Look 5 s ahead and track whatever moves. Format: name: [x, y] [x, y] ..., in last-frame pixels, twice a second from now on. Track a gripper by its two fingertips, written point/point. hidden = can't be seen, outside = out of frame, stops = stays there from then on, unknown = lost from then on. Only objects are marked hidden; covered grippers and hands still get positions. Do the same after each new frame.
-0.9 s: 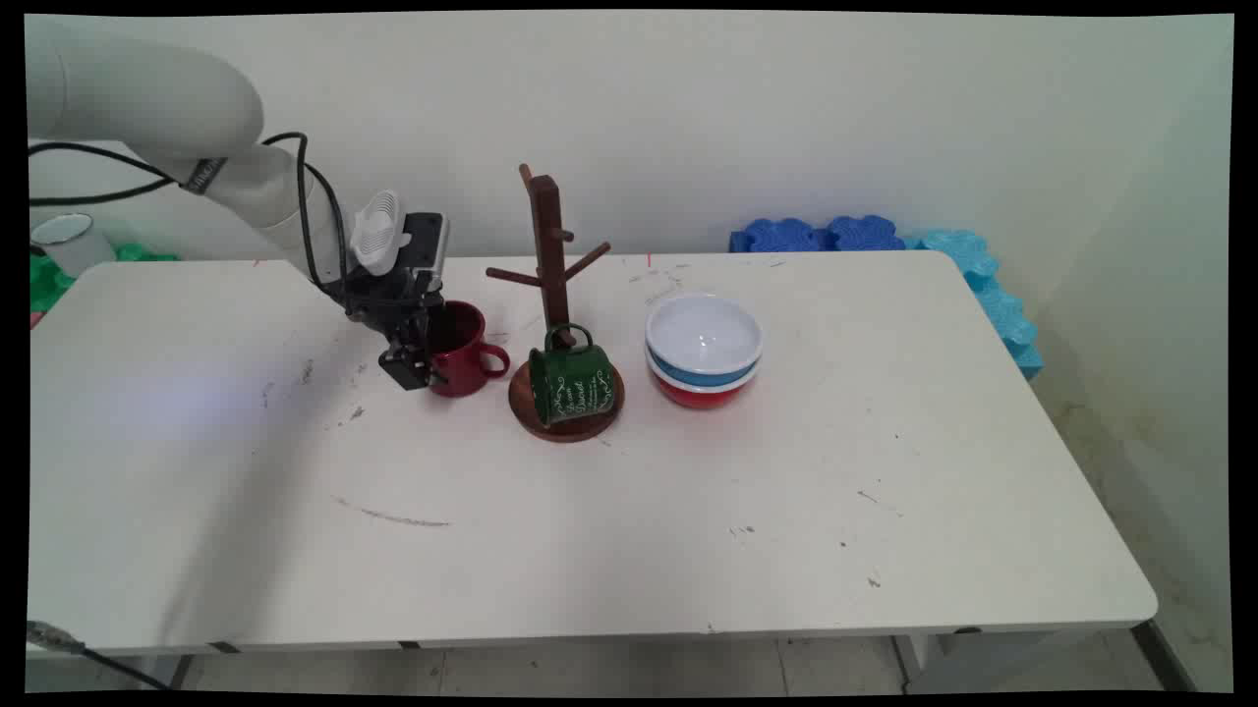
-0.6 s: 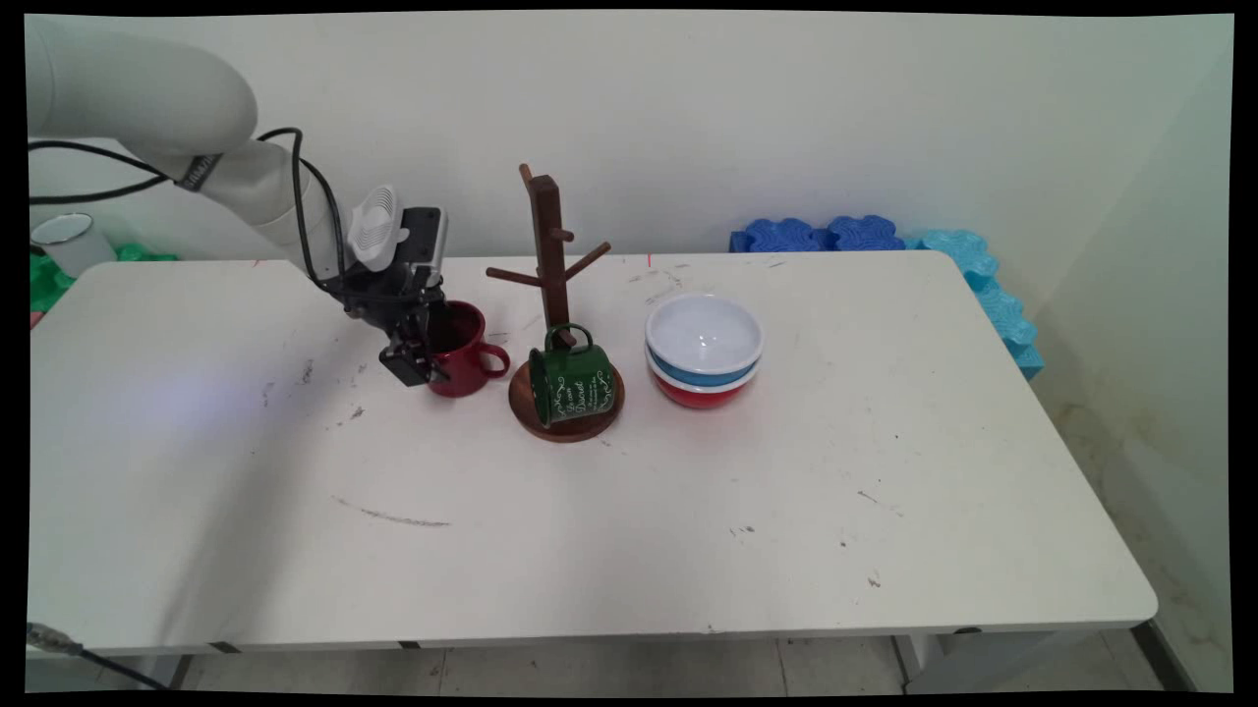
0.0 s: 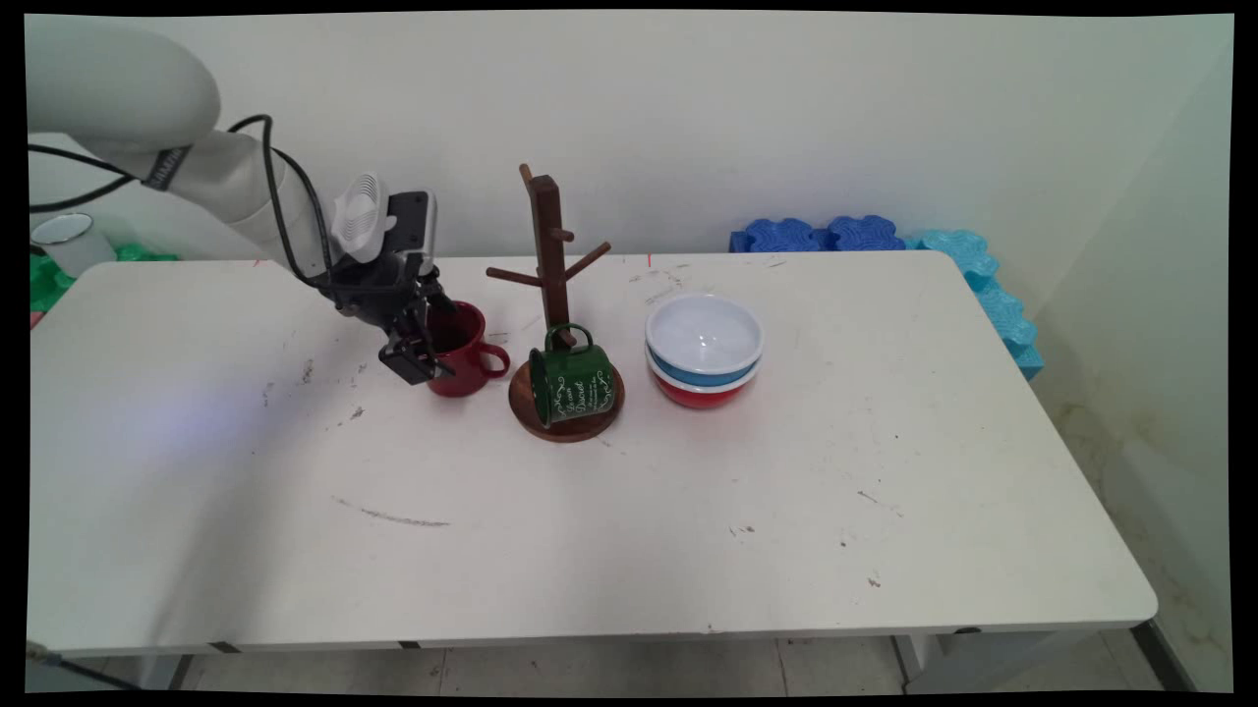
black robot gripper: [450, 373]/[456, 324] [463, 378]/[461, 321] [482, 387]/[470, 330] [501, 390]/[485, 339] [521, 393]/[503, 347] [543, 398]/[525, 353] [562, 401]/[544, 358] [575, 402]/[556, 362] [577, 396]/[565, 374] [578, 393]/[570, 383] [580, 394]/[572, 384]

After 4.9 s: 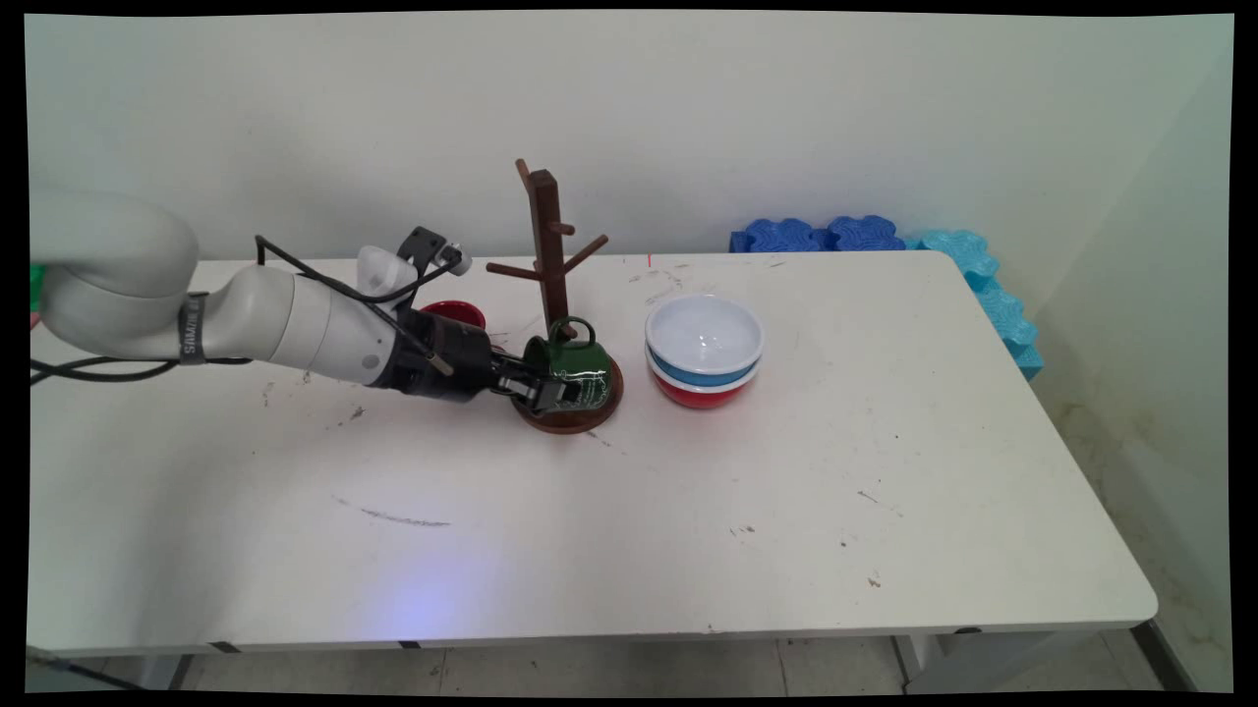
green patterned mug: [568, 373] [572, 371] [577, 373] [561, 378] [541, 388] [519, 405] [500, 408] [472, 407] [451, 408] [432, 410] [413, 412]
black robot gripper: [580, 395]/[572, 385] [582, 393]/[574, 383] [585, 396]/[577, 386] [564, 405]/[559, 394] [538, 417]/[535, 405] [508, 433]/[508, 421] [485, 439]/[486, 428] [456, 437]/[458, 425] [434, 438]/[437, 426] [415, 441]/[418, 429] [395, 444]/[399, 432]

